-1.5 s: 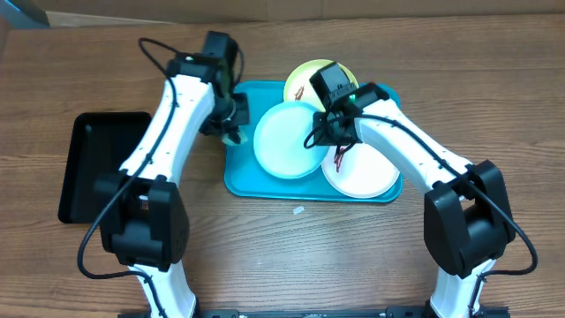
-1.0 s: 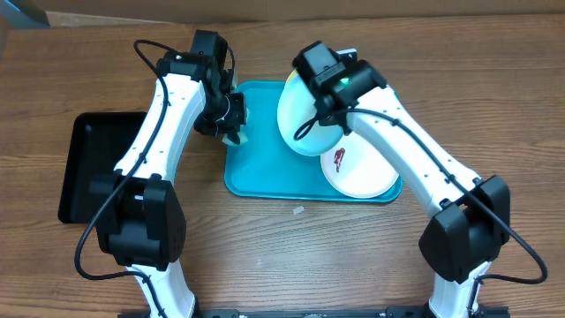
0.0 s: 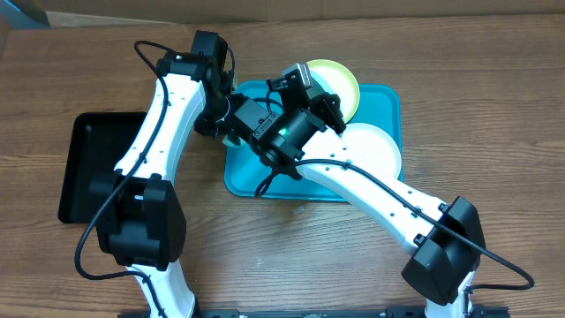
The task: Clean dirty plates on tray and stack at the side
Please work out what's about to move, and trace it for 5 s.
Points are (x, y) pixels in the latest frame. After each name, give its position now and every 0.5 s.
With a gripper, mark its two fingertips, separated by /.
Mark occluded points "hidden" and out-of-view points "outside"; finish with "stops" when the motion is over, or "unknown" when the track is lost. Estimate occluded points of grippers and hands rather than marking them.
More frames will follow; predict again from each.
light blue plate: (309, 99) (361, 89) (413, 80) (452, 88) (462, 110) (460, 120) stops
yellow plate: (321, 95) (321, 95) (321, 95) (321, 95) (321, 95) (321, 95) (321, 95) (321, 95) (321, 95) (321, 94) (300, 108)
green and yellow sponge: (235, 136) (235, 136) (235, 137) (235, 137) (235, 136) (235, 135) (239, 134) (249, 133) (254, 133) stops
robot's left gripper: (237, 130)/(237, 130) (237, 131)/(237, 131) (237, 131)/(237, 131) (237, 131)/(237, 131) (237, 130)/(237, 130) (237, 128)/(237, 128) (238, 126)/(239, 126) (250, 127)/(250, 127) (255, 125)/(255, 125) (257, 126)/(258, 126) (260, 126)/(261, 126)
robot's right gripper: (340, 101)/(340, 101) (350, 110)/(351, 110) (433, 99)/(433, 99) (503, 116)/(503, 116) (497, 137)/(497, 138) (466, 125)/(477, 137) (380, 92)/(412, 109) (349, 87)/(381, 98) (355, 93)/(368, 98) (354, 103)/(359, 105) (331, 111)/(332, 111)

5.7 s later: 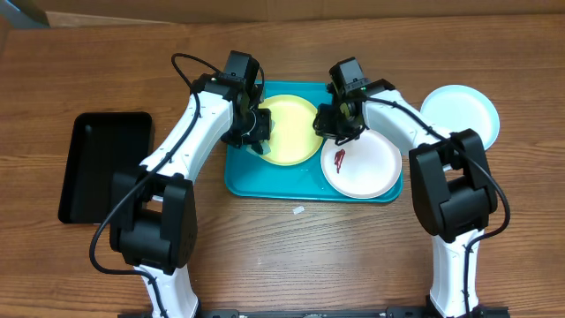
yellow plate: (287, 130) (271, 147) (275, 141) stops
green and yellow sponge: (259, 145) (260, 145) (260, 159) (267, 152) (268, 152) (260, 154) (249, 143) (262, 144) (268, 145) (243, 144) (261, 140)
robot's left gripper: (260, 139)/(261, 139) (261, 138)/(261, 138) (263, 150)/(263, 150) (271, 143)/(271, 143) (269, 145)/(269, 145) (252, 153)/(252, 153) (245, 122)/(245, 122) (271, 126)/(271, 126) (264, 142)/(265, 142) (234, 145)/(234, 145) (264, 127)/(264, 127)
robot's right gripper: (321, 134)/(321, 135) (310, 150)/(310, 150) (313, 146)/(313, 146) (313, 146)/(313, 146) (313, 146)/(313, 146) (314, 147)/(314, 147) (312, 147)/(312, 147) (312, 147)/(312, 147) (313, 147)/(313, 147) (309, 148)/(309, 148) (313, 146)/(313, 146)

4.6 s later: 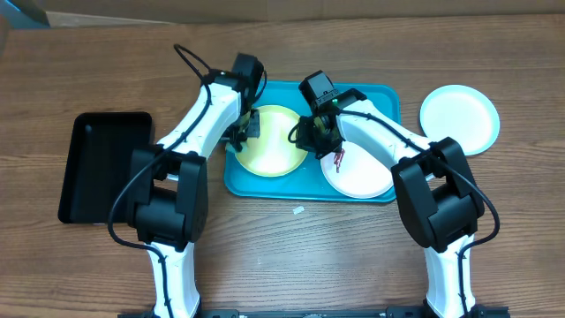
yellow plate: (271, 140) (274, 140) (274, 141) (275, 138) (274, 137) (274, 137) (274, 137) (281, 128) (300, 97) (323, 75) (337, 67)
green and yellow sponge: (237, 144) (267, 139) (245, 148) (237, 137) (241, 141) (244, 146) (247, 146) (237, 131) (226, 127) (228, 128) (232, 129)
robot's left gripper: (235, 137)/(236, 137) (266, 133)/(266, 133) (238, 147)/(238, 147) (240, 130)/(240, 130) (265, 135)/(265, 135) (272, 143)/(272, 143) (241, 144)/(241, 144) (226, 110)/(226, 110) (225, 120)/(225, 120) (232, 121)/(232, 120) (233, 121)/(233, 121)
robot's right gripper: (310, 148)/(310, 148) (314, 146)/(314, 146) (312, 146)/(312, 146) (314, 145)/(314, 145) (320, 143)/(320, 143) (320, 143)/(320, 143) (311, 144)/(312, 144) (317, 138)/(317, 138) (351, 78)/(351, 78) (358, 56)/(358, 56) (365, 53)/(365, 53)

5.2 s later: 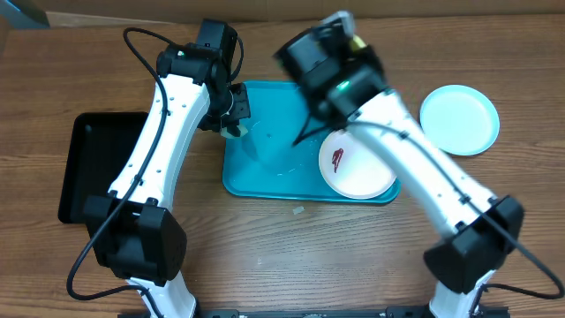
yellow plate: (343, 64) (425, 84) (474, 104) (460, 120) stops
white plate: (358, 162) (358, 162) (358, 162) (358, 162) (358, 162) (358, 162) (358, 161) (357, 160) (355, 158) (348, 154) (328, 143)
robot's right gripper: (376, 63)/(376, 63) (501, 93)/(501, 93) (505, 131)/(505, 131) (489, 126)/(506, 145) (413, 144)/(435, 159) (386, 157)/(413, 169) (379, 171)/(406, 185) (378, 174)/(398, 184) (377, 181)/(394, 190) (373, 172)/(382, 177) (350, 161)/(366, 167)

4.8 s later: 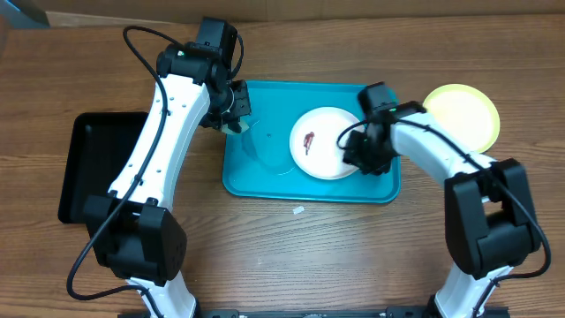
white plate: (328, 143) (328, 142) (328, 142) (310, 143) (279, 155) stops
green and yellow sponge: (235, 126) (235, 126) (235, 126) (245, 128) (275, 144) (273, 165) (262, 164) (252, 162) (257, 151) (272, 150) (264, 152)
robot's left gripper: (234, 117)/(234, 117) (234, 117)/(234, 117) (234, 117)/(234, 117) (243, 112)/(243, 112) (276, 137)/(277, 137) (276, 157)/(276, 157) (277, 156)/(277, 156) (247, 154)/(247, 154) (257, 131)/(257, 131) (275, 145)/(276, 145) (253, 153)/(253, 153)
robot's right gripper: (345, 163)/(361, 168) (364, 149)/(379, 155) (356, 155)/(363, 158) (338, 152)/(338, 153) (318, 159)/(318, 159) stops

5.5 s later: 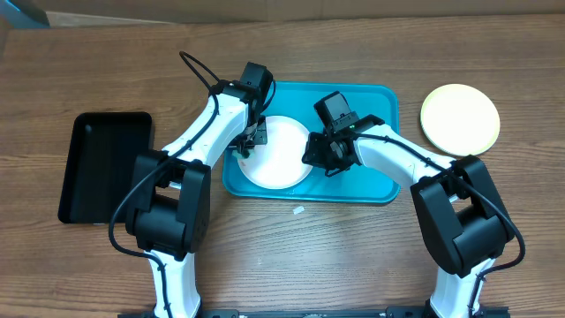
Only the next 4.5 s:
white plate: (275, 152) (277, 154) (276, 157) (288, 143) (331, 113) (376, 88) (387, 76) (367, 84) (329, 106) (303, 138)
green and yellow sponge: (243, 151) (257, 151) (245, 152) (236, 141) (249, 141) (251, 141) (251, 141) (251, 141) (257, 138) (274, 131)
robot's left gripper: (242, 142)/(243, 142) (269, 145)/(270, 145) (235, 155)/(235, 155) (233, 133)/(234, 133) (250, 134)/(250, 134) (251, 134)/(251, 134) (252, 133)/(252, 133) (252, 134)/(252, 134) (252, 133)/(252, 133) (277, 123)/(277, 123)
robot's right gripper: (314, 159)/(314, 159) (317, 159)/(317, 159) (313, 160)/(313, 160) (323, 160)/(323, 160) (377, 106)/(377, 106) (428, 76)/(428, 76) (412, 71)/(412, 71) (393, 85)/(393, 85) (357, 126)/(357, 126) (341, 144)/(341, 144)

